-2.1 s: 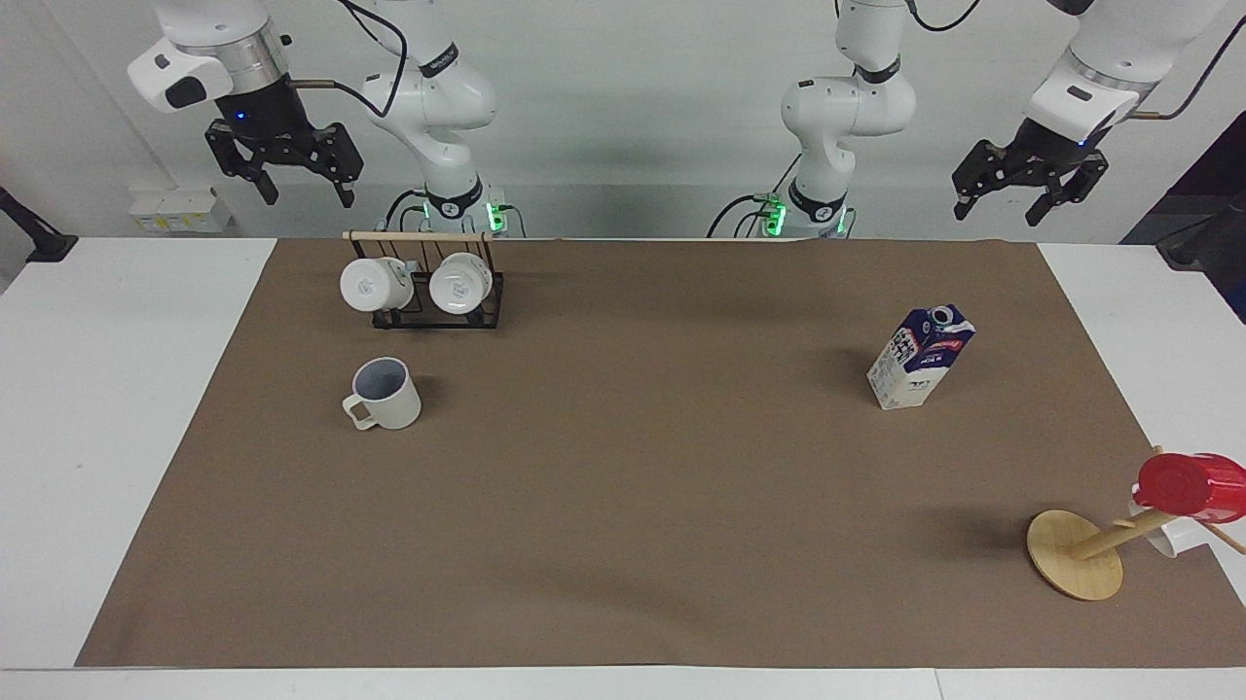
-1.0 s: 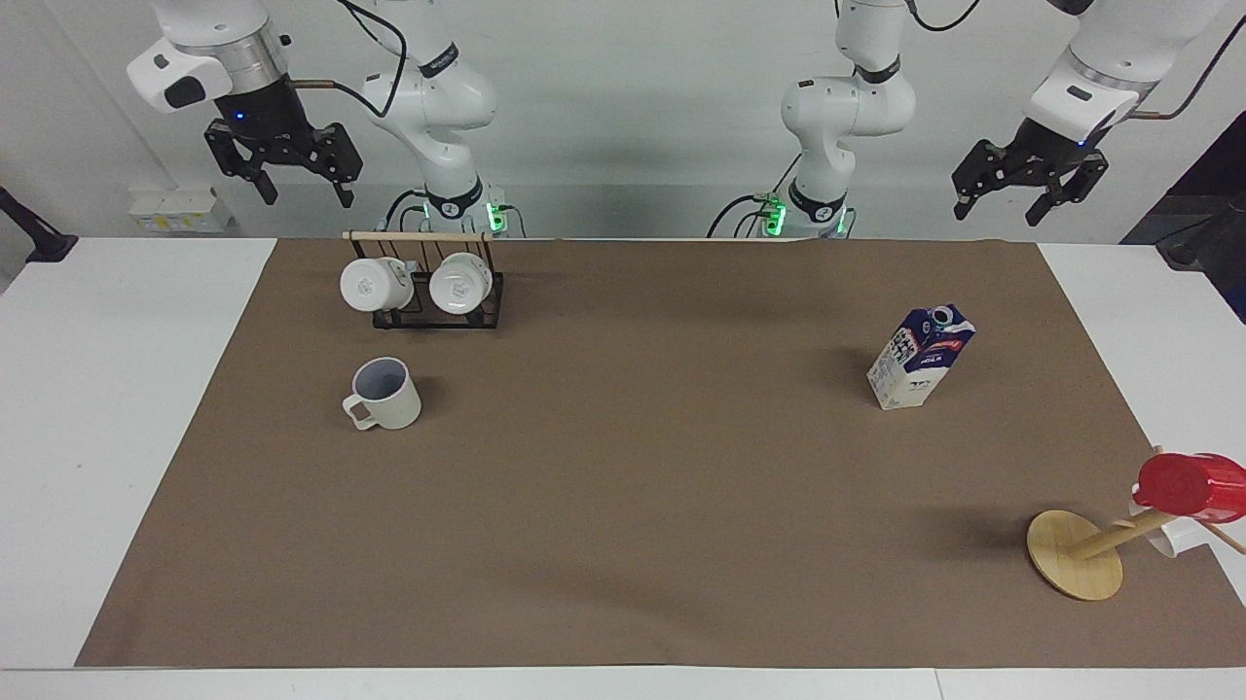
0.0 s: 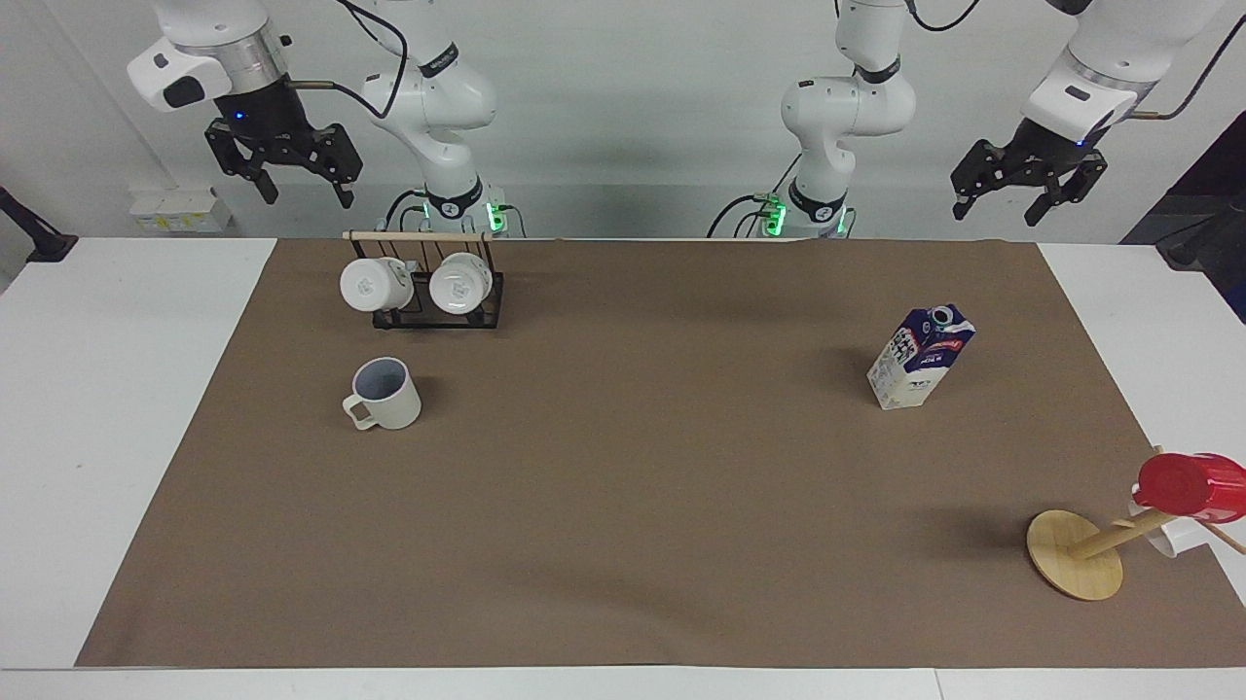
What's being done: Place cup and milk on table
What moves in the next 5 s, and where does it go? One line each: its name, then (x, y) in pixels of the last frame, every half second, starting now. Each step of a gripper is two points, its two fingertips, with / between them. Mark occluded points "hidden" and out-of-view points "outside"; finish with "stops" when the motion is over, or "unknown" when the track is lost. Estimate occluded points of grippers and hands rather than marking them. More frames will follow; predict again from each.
white mug: (384, 393) (384, 393) (384, 393) (384, 393) (384, 393) (384, 393) (385, 394) (403, 393) (486, 375) (559, 362) (607, 368)
robot's left gripper: (963, 215)/(1029, 220) (963, 215)/(1029, 220) (962, 215)/(1029, 220) (962, 215)/(1029, 220) (961, 218)/(1028, 224) (957, 255)/(1022, 259) (946, 274)/(1009, 278) (941, 292)/(1003, 295) (928, 309)/(987, 312) (921, 321)/(978, 324) (915, 332)/(971, 335)
robot's right gripper: (274, 199)/(345, 203) (286, 221)/(354, 225) (323, 296)/(387, 298) (364, 370)/(422, 370) (381, 393)/(435, 391) (393, 397)/(428, 395) (407, 400)/(409, 400) (422, 391)/(425, 391) (520, 371)/(523, 372) (592, 363)/(595, 363) (638, 374)/(641, 375)

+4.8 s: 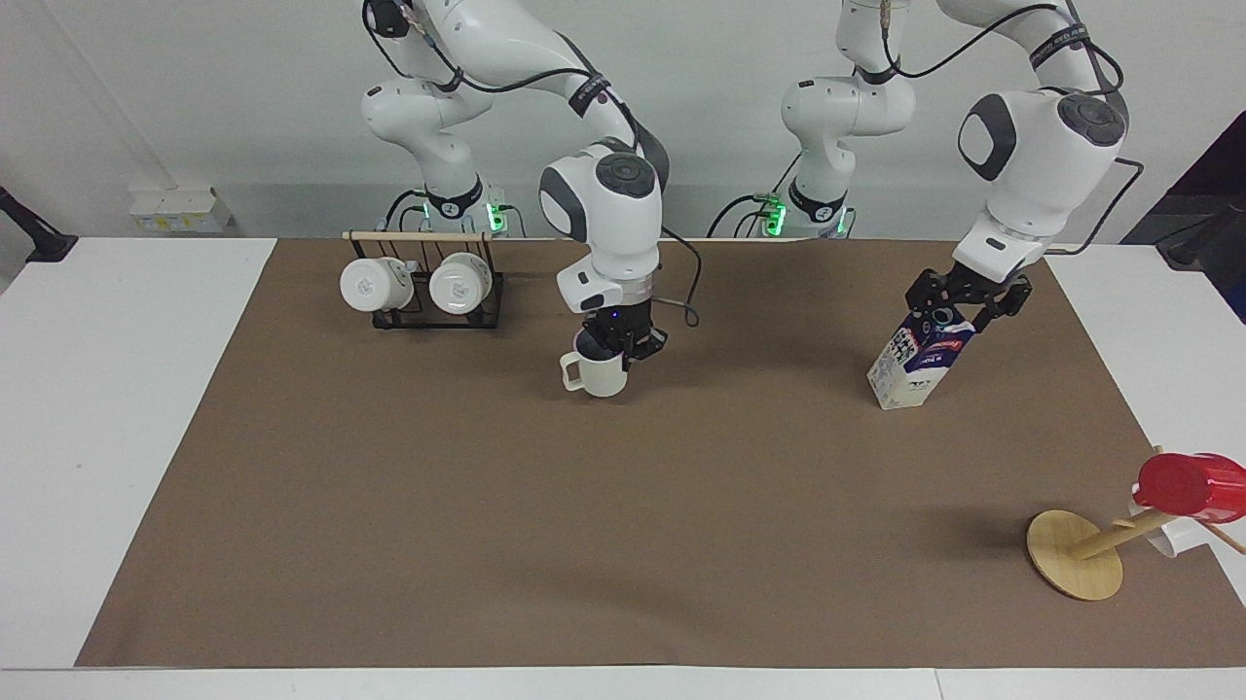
white mug: (596, 364) (623, 373) stops
blue and white milk carton: (919, 356) (919, 356) (923, 360) (928, 362) (925, 353) (916, 347) (837, 336) (736, 341) (718, 343) stops
robot's left gripper: (918, 327)/(975, 330) (911, 338)/(965, 340) (920, 342)/(954, 344) (926, 342)/(960, 342) (923, 333)/(957, 332) (870, 316)/(904, 312) (783, 305)/(815, 300) (726, 320)/(758, 317) (698, 328)/(730, 326) (700, 331)/(732, 329) (696, 330)/(742, 327)
robot's right gripper: (622, 368)/(624, 368) (647, 378)/(650, 379) (647, 379)/(649, 380) (652, 380)/(654, 380) (639, 376)/(671, 385) (595, 349)/(650, 362) (502, 330)/(564, 338) (411, 299)/(477, 305) (349, 275)/(417, 281) (294, 234)/(363, 242) (280, 216)/(352, 219)

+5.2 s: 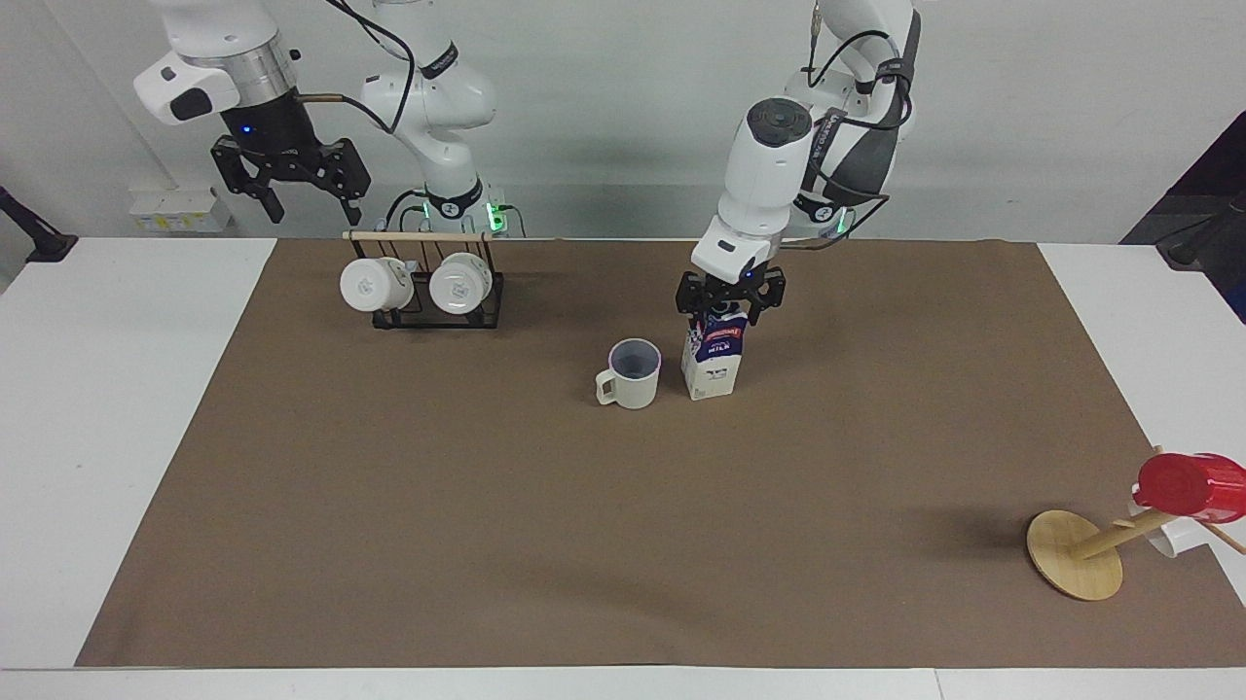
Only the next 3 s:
robot's left gripper: (695, 327)/(749, 323) (751, 286)/(809, 279) (861, 241)/(924, 237) (933, 211)/(998, 212) (954, 207)/(1018, 206) stops

